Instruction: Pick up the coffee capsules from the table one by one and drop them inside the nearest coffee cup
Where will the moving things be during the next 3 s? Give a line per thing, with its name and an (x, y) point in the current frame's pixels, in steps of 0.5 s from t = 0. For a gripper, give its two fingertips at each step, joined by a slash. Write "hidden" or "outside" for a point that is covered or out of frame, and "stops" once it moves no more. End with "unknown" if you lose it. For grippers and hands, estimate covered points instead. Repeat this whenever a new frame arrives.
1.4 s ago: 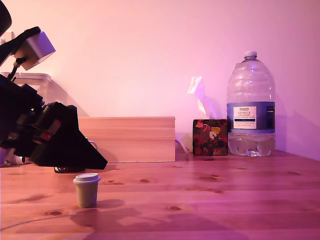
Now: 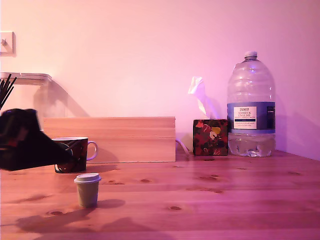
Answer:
small cup-shaped coffee capsule: (87, 190) (87, 190) (87, 190) (87, 190) (87, 190) (91, 182) (78, 155)
black robot gripper: (70, 160)/(71, 155) (75, 171)/(74, 165) (82, 181)/(79, 174) (96, 189)/(90, 180) (102, 197)/(96, 189) (100, 192)/(96, 185) (87, 160)/(84, 155)

